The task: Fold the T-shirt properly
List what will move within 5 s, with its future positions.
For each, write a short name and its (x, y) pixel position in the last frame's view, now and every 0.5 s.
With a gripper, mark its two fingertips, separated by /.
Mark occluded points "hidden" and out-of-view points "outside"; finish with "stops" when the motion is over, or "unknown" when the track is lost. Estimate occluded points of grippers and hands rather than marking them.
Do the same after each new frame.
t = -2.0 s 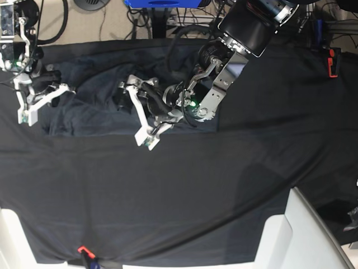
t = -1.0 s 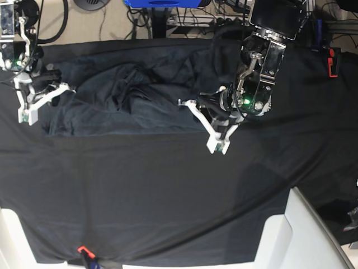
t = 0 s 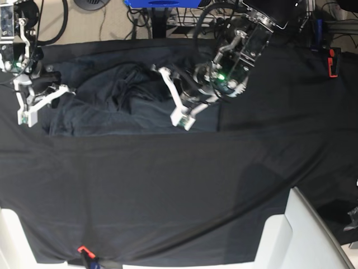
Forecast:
robot's left gripper: (168, 93)/(168, 93) (151, 85)/(151, 85) (249, 125)/(249, 125) (341, 81)/(341, 81) (337, 71)/(337, 71) (337, 70)/(337, 70) (337, 70)/(337, 70) (337, 70)/(337, 70) (334, 67)/(334, 67) (335, 68)/(335, 68) (337, 73)/(337, 73)
robot's right gripper: (55, 109)/(54, 109) (55, 109)/(55, 109) (77, 110)/(77, 110) (129, 125)/(116, 126) (133, 111)/(113, 112) (123, 113)/(122, 113) (122, 132)/(122, 132) (118, 134)/(118, 134) (121, 129)/(110, 129) (129, 103)/(112, 103) (132, 91)/(116, 91)

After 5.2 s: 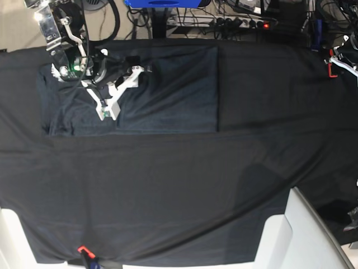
robot's right gripper: (140, 84)/(123, 85) (132, 79)/(131, 79) (129, 71)/(128, 71) (118, 78)/(117, 78) (117, 74)/(116, 74) (127, 76)/(109, 72) (62, 116)/(39, 115) (50, 106)/(34, 101) (57, 109)/(37, 103) (79, 107)/(57, 104) (89, 99)/(72, 99)

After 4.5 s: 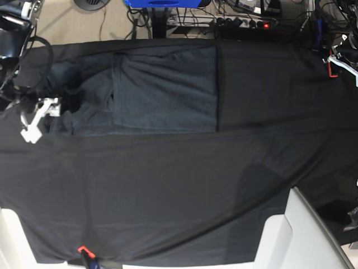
dark navy T-shirt: (136, 92) (138, 92) (140, 92) (149, 92) (163, 91) (172, 90) (174, 90) (176, 90) stops
robot's left gripper: (336, 72)/(336, 72) (336, 72)/(336, 72) (336, 72)/(336, 72) (334, 71)/(334, 71) (326, 73)/(326, 73) stops
robot's right gripper: (79, 107)/(57, 104) (89, 99)/(72, 99) (84, 97)/(80, 97) (92, 107)/(90, 107) (133, 100)/(131, 100) (175, 94)/(173, 94) (165, 108)/(163, 107) (179, 100)/(176, 100) (173, 104)/(171, 104) (180, 103)/(178, 103) (185, 104)/(183, 104)

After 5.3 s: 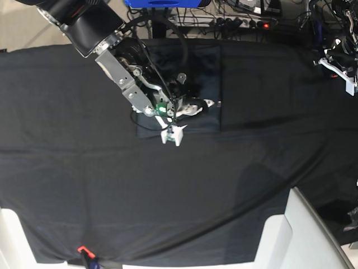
robot's right gripper: (191, 105)/(187, 104) (209, 99)/(196, 98) (231, 84)/(220, 88) (186, 96)/(186, 96) (161, 103)/(161, 103) (151, 107)/(151, 107) (180, 113)/(180, 113) (202, 108)/(202, 108) (163, 101)/(163, 101) (177, 81)/(176, 81) (203, 63)/(203, 63)

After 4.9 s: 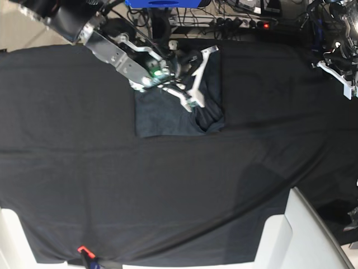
robot's left gripper: (327, 78)/(327, 78) (327, 77)/(327, 77) (327, 78)/(327, 78) (327, 79)/(327, 79) (327, 79)/(327, 79) (327, 79)/(327, 79) (327, 79)/(327, 79) (327, 79)/(327, 79) (327, 79)/(327, 79) (311, 91)/(311, 91) (310, 99)/(310, 99)
robot's right gripper: (197, 66)/(197, 67) (198, 81)/(198, 82) (194, 82)/(194, 82) (210, 66)/(210, 66) (242, 62)/(241, 62) (200, 104)/(200, 104) (214, 120)/(214, 120) (203, 132)/(203, 132) (218, 127)/(218, 127) (155, 93)/(154, 93) (150, 77)/(149, 77)

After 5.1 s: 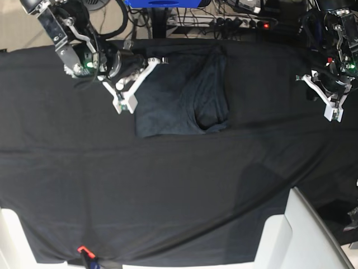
dark navy T-shirt: (181, 90) (179, 90) (179, 90) (179, 90) (179, 90) (179, 90) (179, 90) (179, 90) (179, 90) (195, 87) (208, 87)
robot's left gripper: (310, 99)/(310, 99) (311, 100)/(311, 100) (311, 95)/(311, 95) (281, 112)/(278, 111) (258, 84)/(236, 84) (239, 93)/(219, 94) (230, 100)/(208, 100) (215, 101)/(193, 100) (205, 98)/(203, 98) (222, 96)/(220, 96) (226, 104)/(224, 102)
robot's right gripper: (148, 75)/(148, 75) (134, 61)/(134, 61) (136, 67)/(136, 67) (121, 64)/(120, 64) (108, 68)/(108, 68) stops

